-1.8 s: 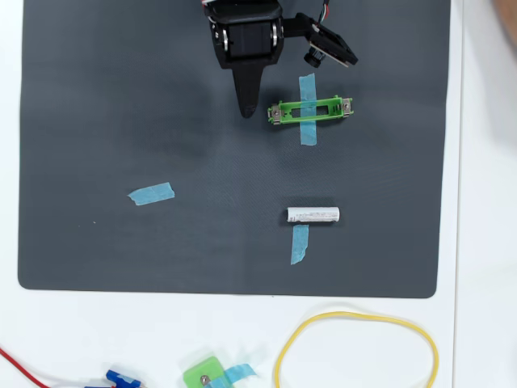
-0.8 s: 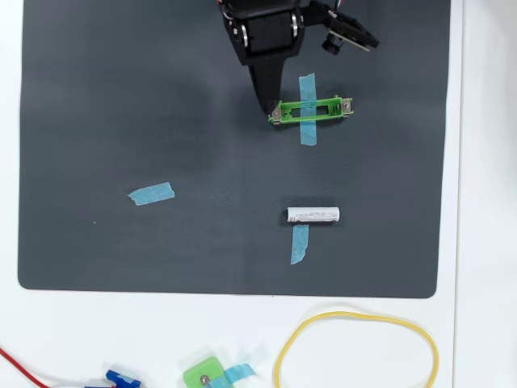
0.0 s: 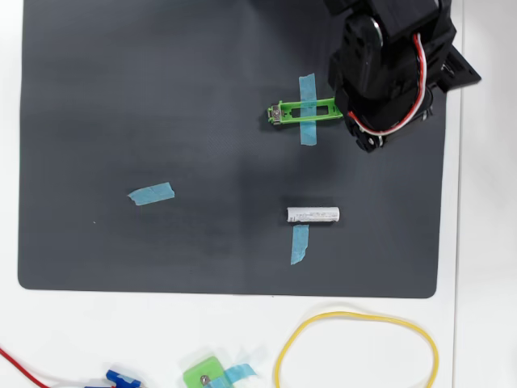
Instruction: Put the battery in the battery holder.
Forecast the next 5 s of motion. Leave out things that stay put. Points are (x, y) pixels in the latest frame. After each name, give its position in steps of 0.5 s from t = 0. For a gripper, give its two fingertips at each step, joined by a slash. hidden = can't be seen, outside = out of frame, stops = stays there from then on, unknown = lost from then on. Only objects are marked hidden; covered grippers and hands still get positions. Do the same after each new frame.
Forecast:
white AA battery: (313, 214) (313, 214) (313, 214) (313, 214) (313, 211) (313, 203) (313, 193) (309, 175) (310, 152) (315, 128) (317, 119)
gripper: (347, 121)/(347, 121) (339, 146)/(339, 152) (334, 171)/(335, 189) (325, 179)/(326, 205) (318, 170)/(319, 195) (314, 161)/(314, 185) (314, 160)/(314, 166) (314, 150)/(314, 156) (313, 119)/(313, 126) (314, 103)/(315, 109) (308, 92)/(309, 98)

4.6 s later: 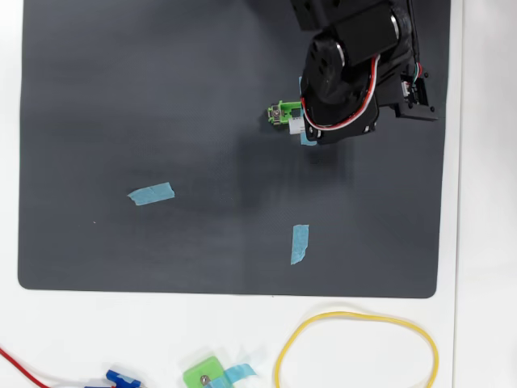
white AA battery: (317, 124) (317, 118) (317, 112) stops
gripper: (313, 101)/(314, 108) (312, 90)/(313, 96) (313, 90)/(313, 96) (313, 90)/(313, 96) (313, 90)/(313, 96) (312, 89)/(312, 95) (310, 89)/(310, 95) (310, 89)/(310, 95) (309, 89)/(310, 95) (309, 89)/(310, 95) (309, 89)/(311, 111)

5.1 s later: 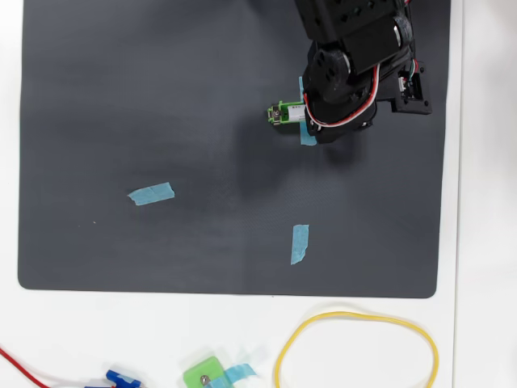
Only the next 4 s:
gripper: (309, 89)/(311, 111) (303, 80)/(305, 103) (305, 82)/(305, 82) (299, 73)/(299, 73) (295, 63)/(295, 63) (261, 96)/(261, 96) (249, 97)/(249, 97) (238, 97)/(238, 97) (238, 97)/(238, 97)

